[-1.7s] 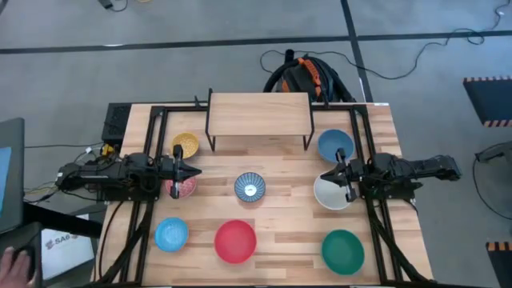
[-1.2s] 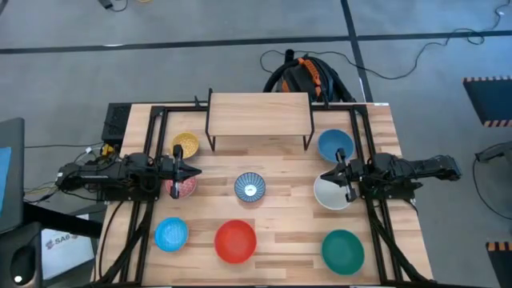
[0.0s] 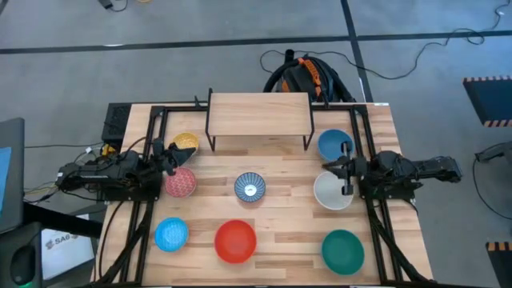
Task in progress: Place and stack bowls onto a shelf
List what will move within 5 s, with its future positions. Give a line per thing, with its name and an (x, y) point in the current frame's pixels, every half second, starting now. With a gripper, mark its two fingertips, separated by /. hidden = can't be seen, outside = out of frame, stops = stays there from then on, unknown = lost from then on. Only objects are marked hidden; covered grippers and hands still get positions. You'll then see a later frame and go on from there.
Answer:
yellow patterned bowl: (185, 146) (185, 146) (185, 146) (185, 146) (185, 146) (184, 145) (183, 145) (186, 143) (185, 141) (197, 135) (213, 129)
robot's left gripper: (196, 149)/(196, 149) (178, 125)/(183, 126) (176, 126)/(184, 129) (166, 135)/(175, 137) (166, 138)/(174, 139) (170, 139)/(175, 139) (167, 153)/(173, 152) (172, 150)/(172, 150) (172, 144)/(172, 144) (181, 130)/(181, 130) (204, 116)/(204, 116)
robot's right gripper: (322, 166)/(322, 164) (319, 147)/(319, 148) (313, 145)/(313, 146) (293, 158)/(294, 157) (283, 167)/(284, 166) (283, 169)/(285, 167) (284, 173)/(287, 171) (284, 172)/(286, 170) (282, 168)/(285, 164) (263, 149)/(266, 144) (240, 129)/(244, 121)

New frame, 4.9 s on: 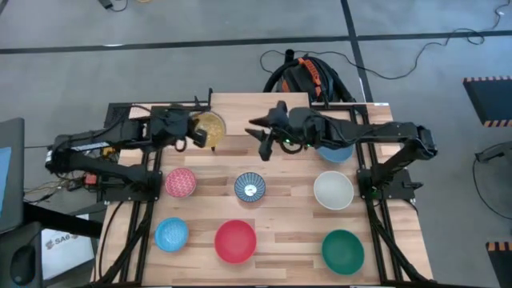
yellow patterned bowl: (209, 130) (229, 129) (231, 128) (232, 129) (230, 126) (231, 119) (231, 112) (231, 107) stops
robot's left gripper: (200, 117)/(200, 117) (219, 113)/(220, 114) (221, 113)/(222, 113) (224, 115)/(225, 115) (219, 115)/(219, 115) (215, 111)/(215, 111) (220, 104)/(221, 105) (217, 99)/(221, 101) (216, 99)/(222, 101) (202, 105)/(209, 108) (188, 155)/(194, 157)
robot's right gripper: (244, 130)/(248, 122) (241, 123)/(246, 114) (244, 124)/(249, 115) (249, 130)/(252, 121) (254, 132)/(258, 125) (272, 120)/(277, 116) (281, 140)/(286, 136) (280, 144)/(286, 140) (282, 147)/(287, 143) (285, 158)/(289, 153) (274, 169)/(276, 163)

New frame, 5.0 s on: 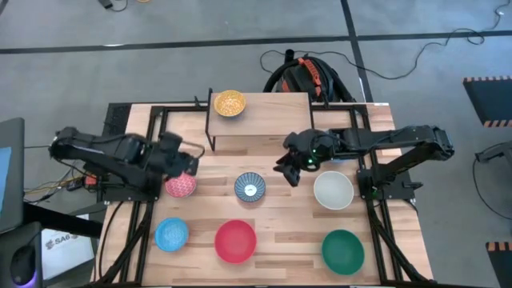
pink patterned bowl: (181, 182) (181, 182) (182, 182) (183, 183) (185, 183) (185, 183) hidden hidden (197, 162) (200, 137) (205, 107)
robot's left gripper: (188, 155)/(194, 157) (178, 173)/(183, 176) (177, 175)/(182, 178) (179, 187)/(185, 189) (190, 192)/(195, 196) (190, 190)/(195, 193) (193, 197)/(194, 197) (197, 188)/(197, 188) (205, 179)/(205, 179) (202, 154)/(202, 154) (216, 111)/(216, 111)
robot's right gripper: (274, 169)/(276, 163) (263, 184)/(267, 180) (259, 197)/(264, 193) (259, 196)/(265, 192) (260, 196)/(265, 192) (261, 198)/(266, 194) (264, 201)/(269, 196) (274, 183)/(278, 178) (280, 172)/(285, 168) stops

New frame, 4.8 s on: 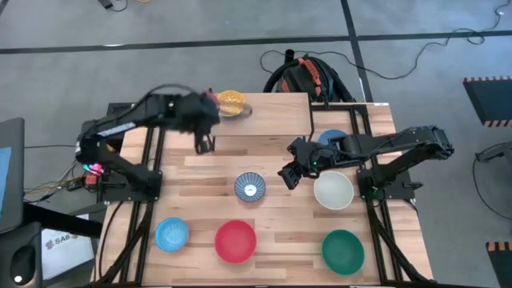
pink patterned bowl: (205, 107) hidden (226, 98) (226, 99) (226, 99) hidden hidden hidden (225, 99) stops
robot's left gripper: (212, 123)/(212, 123) (225, 110)/(225, 110) (227, 112)/(227, 113) (229, 113)/(229, 114) (226, 106)/(226, 114) (233, 109)/(235, 117) (232, 109)/(234, 117) (224, 139)/(229, 146) (199, 190)/(205, 195) (181, 221)/(186, 227) (172, 233)/(177, 239)
robot's right gripper: (278, 175)/(283, 170) (278, 175)/(283, 171) (278, 175)/(283, 171) (278, 175)/(283, 171) (279, 176)/(283, 172) (280, 177)/(285, 173) (281, 181)/(286, 176) (282, 186)/(285, 180) (258, 203)/(261, 198) (234, 218)/(237, 213) (227, 219)/(231, 214)

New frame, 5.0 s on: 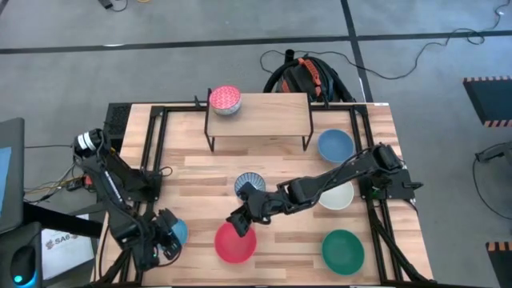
light blue bowl: (171, 234) (171, 234) (171, 234) (171, 234) (171, 234) (171, 234) (172, 234) (173, 231) (173, 228) (172, 225) (172, 224)
robot's left gripper: (172, 233)/(177, 239) (172, 238)/(177, 244) (171, 238)/(176, 245) (173, 237)/(178, 243) (176, 233)/(181, 239) (176, 231)/(181, 237) (178, 219)/(184, 225) (179, 208)/(186, 212) (172, 211)/(179, 215) (170, 216)/(176, 222) (165, 202)/(170, 208)
robot's right gripper: (227, 219)/(231, 214) (226, 213)/(231, 209) (226, 212)/(231, 208) (229, 220)/(234, 215) (234, 223)/(239, 219) (231, 214)/(237, 210) (237, 209)/(242, 205) (239, 197)/(242, 192) (244, 206)/(246, 199) (237, 219)/(242, 214) (237, 218)/(243, 214)

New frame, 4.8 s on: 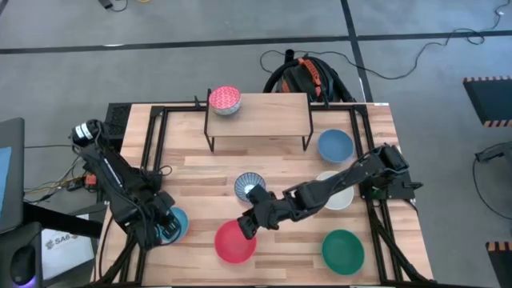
light blue bowl: (172, 224) (172, 223) (174, 221) (178, 216) (193, 202) (200, 192) (204, 186) (205, 183) (206, 171) (221, 171) (213, 124)
robot's left gripper: (168, 211)/(173, 217) (168, 204)/(173, 210) (167, 202)/(171, 209) (177, 205)/(177, 206) (184, 191)/(184, 191) (189, 175)/(189, 175) (190, 171)/(190, 171) (198, 171)/(198, 171) (199, 161)/(199, 161) (213, 157)/(213, 157) (203, 113)/(203, 113)
robot's right gripper: (238, 221)/(243, 216) (236, 216)/(241, 212) (232, 213)/(237, 208) (235, 220)/(241, 216) (226, 199)/(231, 193) (217, 184)/(222, 172) (219, 181)/(226, 170) (220, 183)/(228, 172) (222, 170)/(227, 157) (234, 159)/(237, 145) (255, 167)/(258, 154)

